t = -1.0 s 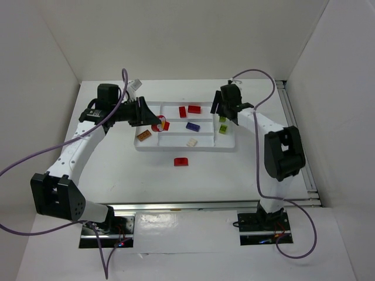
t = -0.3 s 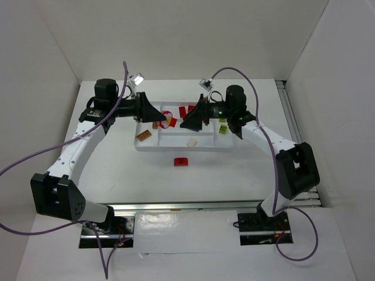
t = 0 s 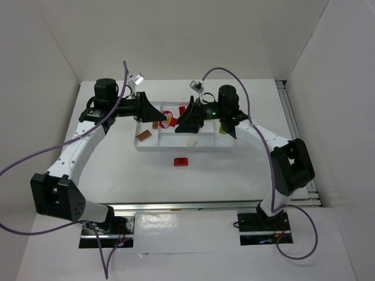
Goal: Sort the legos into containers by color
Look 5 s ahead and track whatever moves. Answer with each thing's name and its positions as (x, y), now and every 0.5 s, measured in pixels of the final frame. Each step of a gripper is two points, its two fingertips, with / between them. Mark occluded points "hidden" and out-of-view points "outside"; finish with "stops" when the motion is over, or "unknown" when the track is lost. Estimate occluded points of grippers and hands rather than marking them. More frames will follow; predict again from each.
red rounded lego with flower print: (166, 119) (166, 120) (164, 119) (165, 110) (167, 107) (168, 111) (166, 113) stops
small red square lego: (173, 122) (173, 123) (174, 123) hidden hidden (205, 111) (206, 112) hidden (206, 113) stops
robot's left gripper: (163, 117)/(165, 118) (163, 118)/(166, 119) (162, 118)/(164, 118) (160, 108)/(165, 107) (163, 106)/(169, 105) (164, 105)/(170, 104) (160, 106)/(175, 104) (153, 95)/(169, 92) (150, 102)/(166, 100) stops
robot's right gripper: (175, 130)/(175, 123) (172, 124)/(172, 121) (173, 123)/(174, 121) (191, 113)/(197, 113) (201, 105)/(207, 106) (204, 107)/(210, 108) (201, 107)/(213, 109) (181, 141)/(197, 138) (173, 165)/(187, 156) (173, 167)/(184, 157) (174, 170)/(179, 165)

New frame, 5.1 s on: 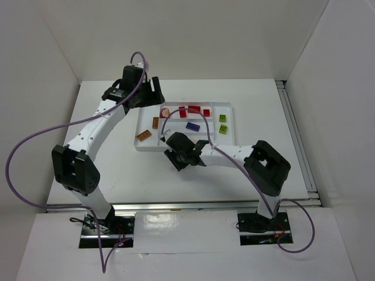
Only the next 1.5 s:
robot's left gripper: (148, 102)/(163, 100) (138, 104)/(155, 98) (137, 109)/(155, 104) (137, 109)/(154, 104)
robot's right gripper: (176, 165)/(181, 160) (178, 110)/(184, 109) (172, 105)/(183, 104) (183, 106)/(200, 105)

